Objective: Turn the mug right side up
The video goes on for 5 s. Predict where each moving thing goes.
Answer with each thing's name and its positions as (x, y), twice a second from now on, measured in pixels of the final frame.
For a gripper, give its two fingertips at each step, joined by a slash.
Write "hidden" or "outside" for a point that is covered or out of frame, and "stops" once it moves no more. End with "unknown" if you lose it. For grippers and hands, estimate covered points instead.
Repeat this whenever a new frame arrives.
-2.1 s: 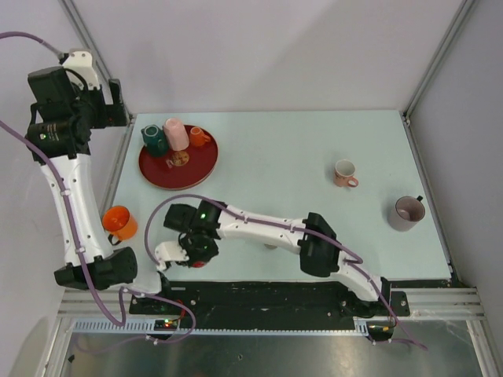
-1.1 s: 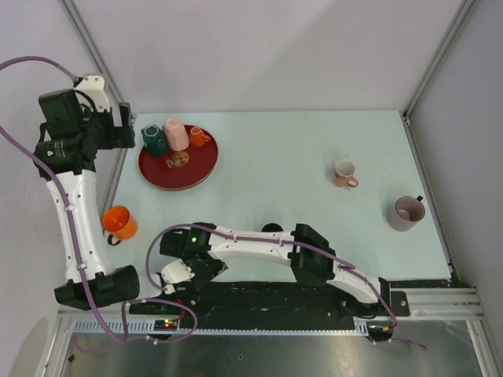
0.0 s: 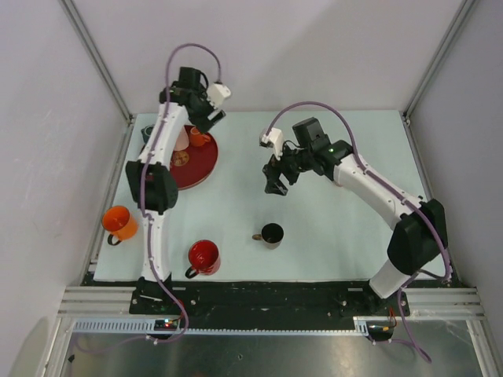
small orange mug: (199, 137) (199, 137) hidden hidden hidden (196, 141) (196, 141) (196, 141) (197, 145) (197, 151) (196, 159)
robot's left gripper: (194, 113)/(208, 130) (206, 128)/(204, 140) (206, 140)/(204, 149) (203, 141)/(199, 154) (204, 130)/(213, 142) (192, 132)/(208, 132) (187, 119)/(209, 118) (187, 118)/(204, 133) (197, 131)/(208, 147) (196, 143)/(207, 156) (194, 133)/(204, 152)
robot's right gripper: (265, 191)/(274, 172) (263, 194)/(273, 179) (266, 195)/(276, 180) (266, 195)/(277, 181) (265, 198)/(276, 183) (265, 200)/(275, 186) (266, 202)/(277, 188) stops

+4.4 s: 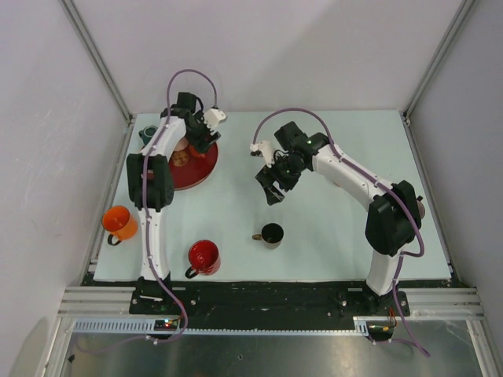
small orange mug: (197, 149) (196, 159) (193, 161) (191, 160) (191, 160) (199, 128) (223, 120) (248, 116) (269, 108) (349, 124) (385, 148)
robot's left gripper: (197, 139)/(208, 152) (193, 137)/(206, 154) (200, 150)/(192, 166) (208, 161)/(199, 171) (199, 163)/(199, 163) (209, 127)/(209, 127) (240, 99)/(240, 99) (253, 104)/(253, 104) (237, 89)/(251, 101) (173, 111)/(197, 118) (157, 117)/(182, 129)
robot's right gripper: (269, 203)/(280, 189) (268, 205)/(279, 190) (268, 207)/(279, 192) (270, 211)/(280, 196) (269, 212)/(280, 198) (272, 187)/(288, 173) (260, 134)/(273, 122) (240, 132)/(245, 123) (259, 117)/(259, 116) (352, 130)/(353, 130) (383, 152)/(384, 152)

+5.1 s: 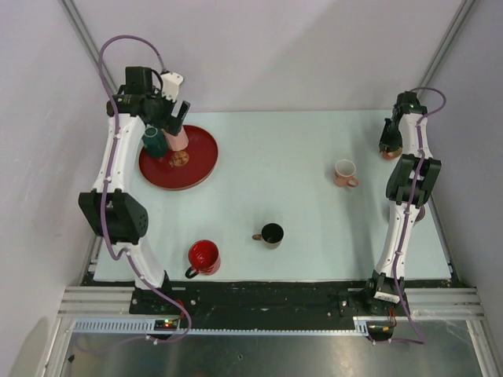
tall pink mug: (176, 134) (176, 134) (176, 135) (178, 142) (181, 166) (180, 169) stops
robot's left gripper: (155, 117)/(180, 129) (155, 114)/(178, 124) (166, 113)/(188, 119) (176, 121)/(190, 125) (183, 149)/(194, 160) (179, 124)/(198, 134) (174, 156)/(194, 161) (188, 161)/(188, 161) (201, 160)/(201, 160) (175, 140)/(196, 151) (172, 158)/(191, 171)
robot's right gripper: (382, 152)/(386, 153) (369, 147)/(393, 153) (356, 136)/(381, 138) (353, 128)/(378, 131) (348, 140)/(373, 144) (345, 146)/(369, 149) (338, 156)/(362, 158) (337, 159)/(361, 161) (328, 160)/(352, 161) (320, 162)/(344, 161) (318, 164)/(342, 161)

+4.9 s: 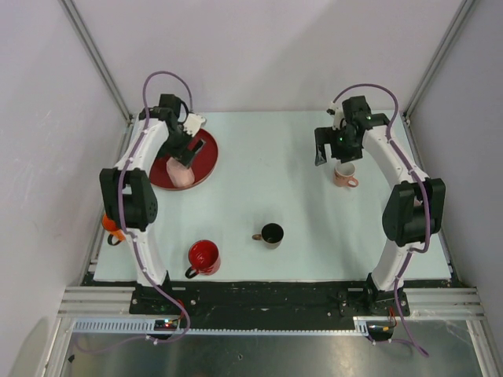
tall pink mug: (180, 171) (180, 171) (181, 171) (189, 162) (203, 135) (218, 111) (244, 111) (301, 112) (367, 100) (358, 135) (359, 135)
robot's left gripper: (169, 154)/(189, 167) (171, 163)/(190, 175) (173, 167)/(188, 177) (179, 156)/(196, 164) (188, 125)/(206, 133) (203, 108)/(220, 116) (212, 109)/(227, 118) (181, 101)/(205, 112) (171, 122)/(196, 133) (165, 123)/(189, 135) (149, 113)/(175, 119)
robot's right gripper: (317, 163)/(341, 161) (319, 164)/(343, 162) (319, 165)/(343, 162) (300, 158)/(323, 154) (243, 135)/(257, 134) (229, 105)/(232, 112) (224, 107)/(224, 107) (295, 107)/(297, 108) (362, 96)/(364, 96) (350, 137)/(352, 137) (344, 133)/(368, 128)

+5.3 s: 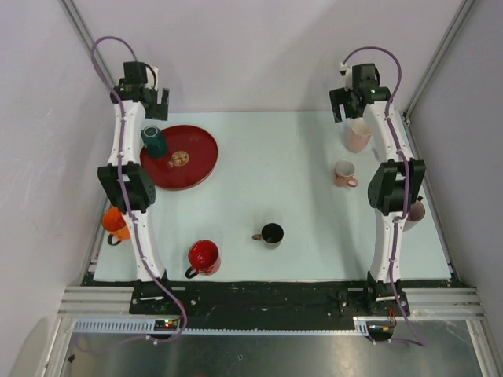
dark green mug: (154, 141) (157, 146) (163, 154) (171, 162) (176, 168) (175, 169) (182, 147) (195, 127) (212, 120) (241, 113) (282, 115)
robot's left gripper: (136, 116)/(162, 119) (145, 133)/(165, 135) (158, 143)/(174, 146) (170, 150)/(187, 160) (167, 137)/(189, 141) (179, 159)/(182, 159) (189, 150)/(191, 150) (211, 101)/(212, 102) (223, 96)/(224, 97) (202, 86)/(225, 93) (170, 108)/(196, 113)
robot's right gripper: (340, 119)/(365, 112) (333, 123)/(359, 113) (335, 126)/(361, 115) (335, 129)/(360, 118) (332, 137)/(357, 125) (332, 138)/(357, 126) (319, 135)/(344, 123) (245, 120)/(256, 115) (220, 127)/(220, 127) (233, 122)/(234, 122) (292, 128)/(293, 127)

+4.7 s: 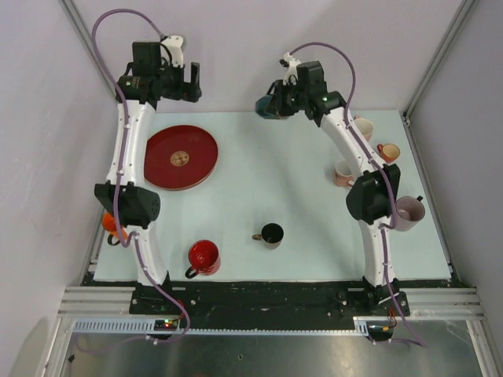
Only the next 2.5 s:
dark green mug: (272, 106) (291, 123) (307, 137) stops
robot's left gripper: (175, 89)/(201, 93) (171, 114)/(196, 119) (168, 110)/(194, 116) (169, 115)/(194, 121) (153, 147)/(182, 154) (147, 207)/(176, 211)
robot's right gripper: (266, 111)/(267, 111) (301, 145)/(303, 144) (297, 148)/(310, 142) (291, 131)/(313, 120) (327, 155)/(355, 147) (345, 200)/(373, 202)

